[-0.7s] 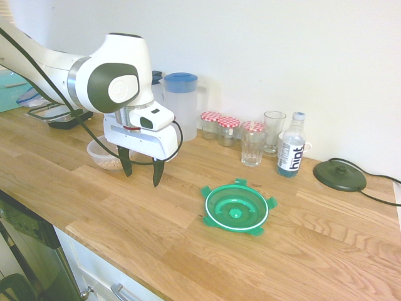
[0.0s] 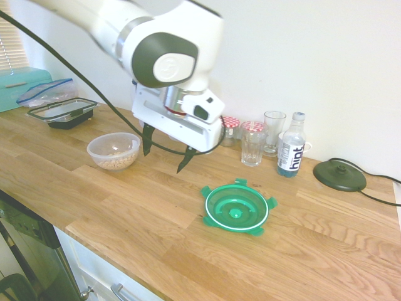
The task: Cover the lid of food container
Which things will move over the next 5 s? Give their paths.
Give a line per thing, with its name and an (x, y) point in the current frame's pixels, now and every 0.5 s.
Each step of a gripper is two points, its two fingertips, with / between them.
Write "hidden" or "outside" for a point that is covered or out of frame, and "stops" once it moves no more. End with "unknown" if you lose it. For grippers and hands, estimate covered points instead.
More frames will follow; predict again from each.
green lid with white handle: (237, 208) (237, 208) (237, 208) (237, 208) (237, 208) (234, 208) (231, 208) (232, 206) (236, 177) (223, 131) (201, 127)
gripper: (179, 171)/(152, 156) (236, 186)/(207, 163) (277, 211)/(249, 186) (279, 223)/(255, 199) (260, 222)/(239, 198) (253, 222)/(234, 200) (249, 224)/(238, 210) (243, 228)/(242, 226) (267, 191)/(267, 191) (230, 110)/(230, 110) (215, 107)/(215, 107)

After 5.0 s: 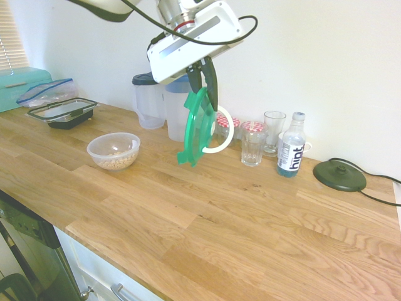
green lid with white handle: (201, 127) (177, 119) (151, 114) (129, 115) (120, 121) (117, 123) (115, 126) (112, 129) (110, 132) (108, 136) (107, 142)
gripper: (215, 107)/(215, 107) (188, 93)/(188, 93) (146, 93)/(146, 93) (127, 96)/(127, 96) (111, 102)/(111, 102) (107, 106)/(107, 106) (108, 111)/(108, 111) (106, 112)/(106, 112) (104, 111)/(104, 116) (100, 117)/(97, 130) (90, 112)/(83, 130)

